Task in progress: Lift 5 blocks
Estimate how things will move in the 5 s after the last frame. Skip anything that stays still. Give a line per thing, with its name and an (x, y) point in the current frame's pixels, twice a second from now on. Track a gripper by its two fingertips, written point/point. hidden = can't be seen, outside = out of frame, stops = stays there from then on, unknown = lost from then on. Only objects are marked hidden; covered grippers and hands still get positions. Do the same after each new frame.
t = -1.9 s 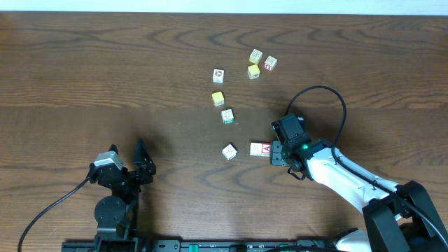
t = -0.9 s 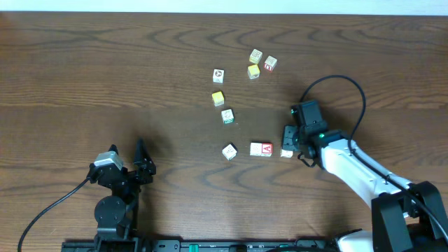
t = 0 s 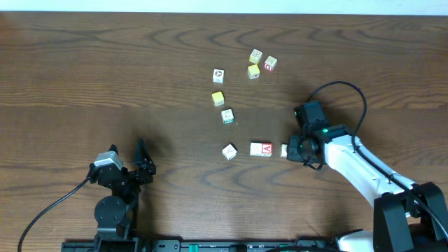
cream picture block: (286, 150) (285, 150) (282, 150) (281, 150) (278, 150) (278, 150) (277, 150) (277, 150) (277, 150) (277, 150) hidden
robot's right gripper: (298, 152)/(298, 152) (295, 153)/(295, 153) (289, 152)/(289, 152) (289, 151)/(289, 151) (285, 152)/(285, 152) (284, 150)/(284, 150) (284, 150)/(284, 150) (290, 149)/(295, 149) (279, 116)/(293, 117) (235, 146)/(254, 134) (227, 164)/(243, 150)

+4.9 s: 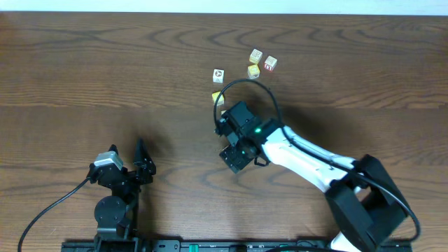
robot's right gripper: (227, 161)/(244, 147) (228, 162)/(243, 148) (221, 166)/(233, 152) (226, 157)/(231, 152) (224, 139)/(230, 134) (245, 112)/(252, 109) (307, 95)/(315, 94) (296, 136)/(303, 135) (292, 151)/(299, 151) stops

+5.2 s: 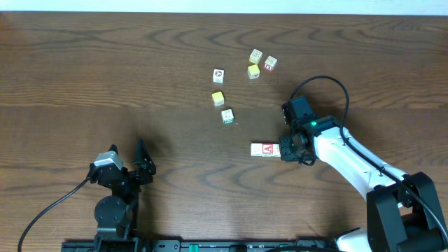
robot's right gripper: (288, 153)/(297, 152) (288, 153)/(297, 152) (285, 153)/(299, 152) (286, 156)/(300, 156) (286, 157)/(300, 157) (287, 156)/(303, 156) (285, 151)/(302, 150) (291, 141)/(309, 141) (307, 137)/(313, 137) (312, 150)/(312, 150) (308, 162)/(308, 162)

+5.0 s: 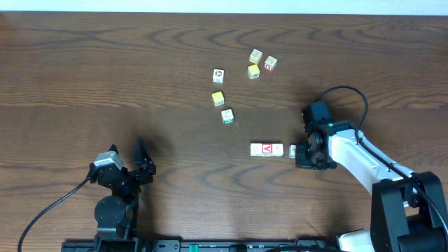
robot's right gripper: (308, 162)/(308, 162) (301, 157)/(302, 157) (299, 154)/(301, 154) (296, 153)/(297, 153) (292, 153)/(293, 153) (294, 156)/(294, 156) (289, 163)/(289, 163) stops

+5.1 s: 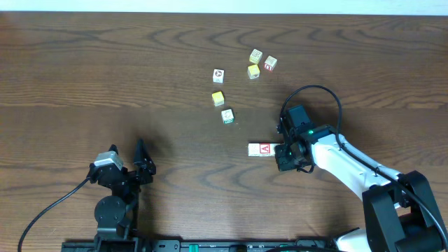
white picture block: (253, 150) (253, 150) (253, 150) (253, 150) (253, 150) (250, 150) (243, 151) (239, 151) stops
red letter A block: (265, 150) (265, 150) (265, 150) (265, 150) (265, 150) (261, 150) (254, 151) (249, 152) stops
cream picture block: (275, 150) (275, 150) (275, 150) (275, 150) (275, 150) (272, 150) (265, 152) (260, 153) stops
white block with green side: hidden hidden hidden (286, 149) hidden (281, 150) (275, 151) (270, 152) stops
robot's right gripper: (285, 161)/(285, 161) (285, 160)/(285, 160) (285, 162)/(285, 162) (300, 167)/(300, 167) (294, 148)/(295, 148) (288, 150)/(288, 150) (279, 152)/(279, 152) (276, 152)/(276, 152) (286, 139)/(292, 138) (246, 97)/(262, 92) (220, 118)/(234, 111)

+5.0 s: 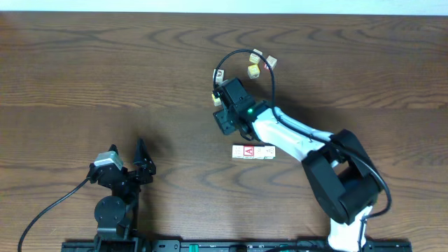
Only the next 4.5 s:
robot's right gripper: (220, 118)/(234, 111) (222, 117)/(233, 112) (225, 116)/(230, 113) (230, 117)/(235, 115) (220, 132)/(226, 130) (255, 122)/(261, 120) (317, 126)/(325, 127) (294, 148)/(301, 148) (284, 149)/(290, 149) (281, 149)/(287, 149)

